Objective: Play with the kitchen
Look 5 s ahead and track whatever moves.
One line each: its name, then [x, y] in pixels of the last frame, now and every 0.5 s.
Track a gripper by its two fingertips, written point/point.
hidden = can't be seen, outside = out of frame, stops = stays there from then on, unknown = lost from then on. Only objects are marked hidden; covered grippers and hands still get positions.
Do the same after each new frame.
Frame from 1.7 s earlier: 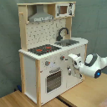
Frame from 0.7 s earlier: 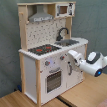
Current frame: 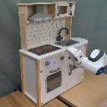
gripper: [66, 51]/[69, 57] [65, 50]/[69, 55] [64, 52]/[68, 56] [62, 55]/[67, 59] [59, 57]/[64, 60] [56, 58]/[60, 61] [52, 59]/[57, 63] [50, 61]/[55, 64] [47, 63]/[52, 67] [46, 64]/[51, 68] [49, 66]/[54, 70]

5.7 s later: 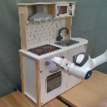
gripper: [52, 60]/[56, 64] [54, 56]/[58, 60] [56, 51]/[60, 56] [57, 48]/[62, 52] [58, 44]/[63, 48] [59, 40]/[64, 43] [61, 34]/[66, 37] [62, 29]/[68, 32] [64, 25]/[70, 27] [66, 22]/[72, 23] [67, 18]/[74, 19]

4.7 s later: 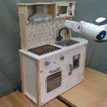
gripper: [66, 21]/[73, 22] [67, 17]/[74, 18] [67, 14]/[74, 14] [66, 13]/[73, 12] [64, 13]/[71, 11] [61, 16]/[68, 14] [58, 16]/[65, 14] [55, 14]/[63, 14] [54, 14]/[61, 14] [55, 17]/[63, 16] [58, 21]/[66, 21]

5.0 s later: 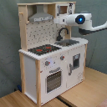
gripper: [58, 21]/[66, 21] [60, 24]/[68, 24] [63, 25]/[71, 27] [66, 26]/[74, 29] [66, 29]/[75, 33] [66, 32]/[74, 36] [65, 33]/[73, 38] [64, 33]/[70, 38] [62, 33]/[68, 39] [63, 34]/[67, 40] [64, 36]/[67, 42]

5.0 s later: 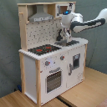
gripper: [64, 36]/[67, 42] [65, 40]/[66, 45] [64, 43]/[65, 48] [62, 43]/[64, 46] [60, 38]/[63, 42] [62, 33]/[65, 38] [64, 31]/[68, 36] [65, 30]/[70, 36] [66, 30]/[71, 36] [66, 31]/[72, 37] [65, 32]/[72, 39]

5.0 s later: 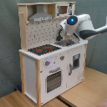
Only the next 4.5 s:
gripper: [65, 32]/[72, 39] [64, 34]/[71, 40] [64, 36]/[70, 43] [63, 39]/[69, 46] [63, 41]/[69, 48] [62, 42]/[67, 49] [61, 45]/[65, 51] [60, 48]/[64, 54] [58, 51]/[62, 56] [57, 52]/[62, 56]

